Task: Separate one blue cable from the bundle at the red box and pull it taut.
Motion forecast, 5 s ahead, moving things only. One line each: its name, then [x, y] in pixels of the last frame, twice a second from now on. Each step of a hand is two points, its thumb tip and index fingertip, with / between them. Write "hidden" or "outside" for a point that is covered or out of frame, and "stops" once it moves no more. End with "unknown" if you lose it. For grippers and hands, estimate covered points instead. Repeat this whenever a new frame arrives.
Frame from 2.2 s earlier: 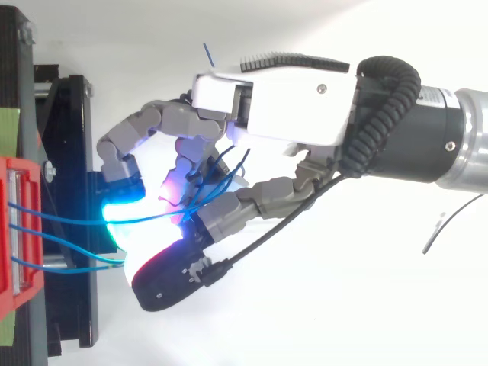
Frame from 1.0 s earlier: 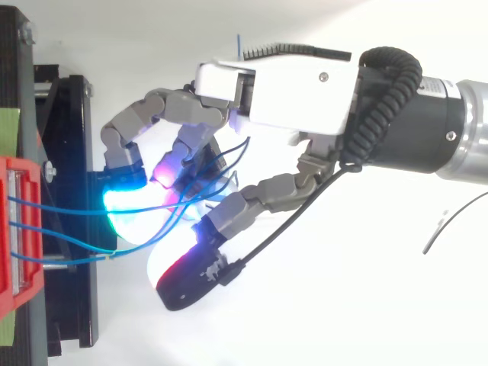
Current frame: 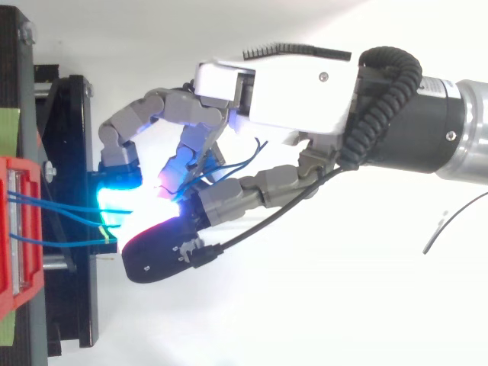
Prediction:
blue cable: [142, 211] [143, 216] [145, 217] [144, 217] [145, 221] [146, 225] [146, 223] [146, 220] [143, 223] [139, 228] [140, 229]
blue cable: [140, 222] [140, 223] [142, 226] [142, 226] [143, 229] [144, 233] [142, 239] [138, 249] [133, 258] [129, 255] [131, 248]
blue cable with yellow tag: [142, 237] [143, 246] [142, 246] [142, 247] [142, 246] [143, 245] [143, 244] [143, 249] [140, 255] stops
robot hand with glowing fingertips: [124, 259]/[123, 242] [149, 284]/[130, 246] [123, 264]/[126, 247] [120, 261]/[126, 247] [127, 269]/[130, 245] [132, 273]/[133, 243] [141, 276]/[136, 242] [154, 285]/[136, 242] [150, 287]/[134, 242] [135, 277]/[127, 241] [138, 276]/[127, 241]

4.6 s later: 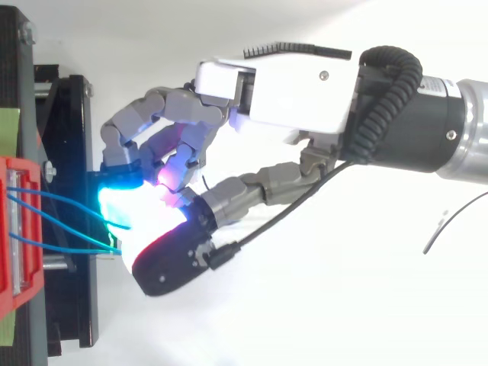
blue cable: [139, 229] [140, 229] [140, 237] [138, 243] [138, 246] [141, 241] [157, 242] [167, 253] [172, 253] [175, 252] [174, 257]
blue cable: [128, 255] [131, 248] [129, 253] [126, 256] [125, 252] [126, 252] [130, 257] [131, 266] [130, 275] [130, 281] [129, 280]
blue cable with yellow tag: [136, 253] [137, 255] [135, 259] [134, 269] [133, 271] [135, 269] [138, 274] [139, 283] [136, 290] [134, 295] [134, 295]
robot hand with glowing fingertips: [133, 276]/[127, 241] [139, 276]/[127, 241] [134, 281]/[126, 248] [128, 289]/[121, 255] [127, 291]/[119, 259] [136, 283]/[127, 258] [164, 281]/[151, 264] [182, 293]/[165, 277] [196, 293]/[179, 277] [205, 291]/[187, 275] [202, 296]/[184, 278]

